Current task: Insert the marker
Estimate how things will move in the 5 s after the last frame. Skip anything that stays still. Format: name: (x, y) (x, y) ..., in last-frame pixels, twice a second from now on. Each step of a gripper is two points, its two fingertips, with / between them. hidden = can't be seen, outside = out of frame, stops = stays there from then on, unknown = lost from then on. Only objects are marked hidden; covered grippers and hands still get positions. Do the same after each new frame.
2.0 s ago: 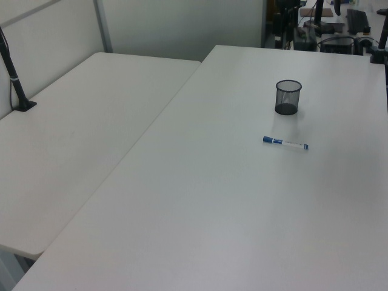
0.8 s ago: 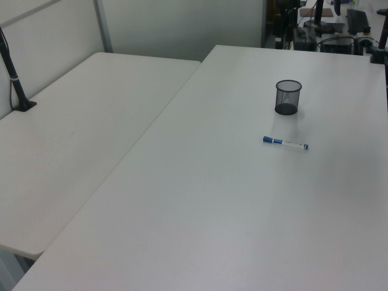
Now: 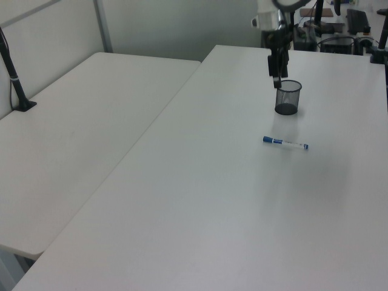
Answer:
blue and white marker: (286, 143) (286, 143) (286, 143) (286, 143) (286, 143) (286, 144) (284, 139) (286, 117) (293, 79) (288, 62) (276, 62)
gripper: (284, 79)/(278, 89) (281, 115)/(277, 127) (280, 128)/(277, 139) (278, 134)/(275, 144) (277, 141)/(275, 147) (276, 142)/(276, 145) (275, 141)/(275, 144) (275, 120)/(274, 123) (283, 75)/(282, 77) (281, 57)/(279, 59) (271, 55)/(269, 57)

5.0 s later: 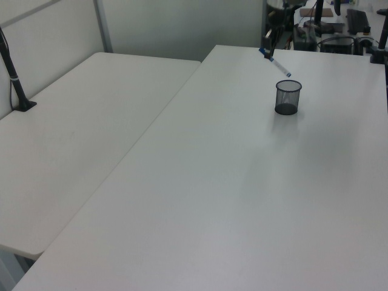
blue and white marker: (275, 62) (272, 72) (273, 77) (277, 81) (281, 86) (286, 92) stops
gripper: (270, 57)/(268, 59) (266, 67)/(264, 69) (268, 71)/(266, 73) (270, 76)/(269, 78) (275, 80)/(273, 82) (278, 76)/(272, 83) (282, 54)/(272, 63) (295, 34)/(288, 43) (291, 39)/(284, 48) (292, 38)/(283, 47) (293, 37)/(282, 46)

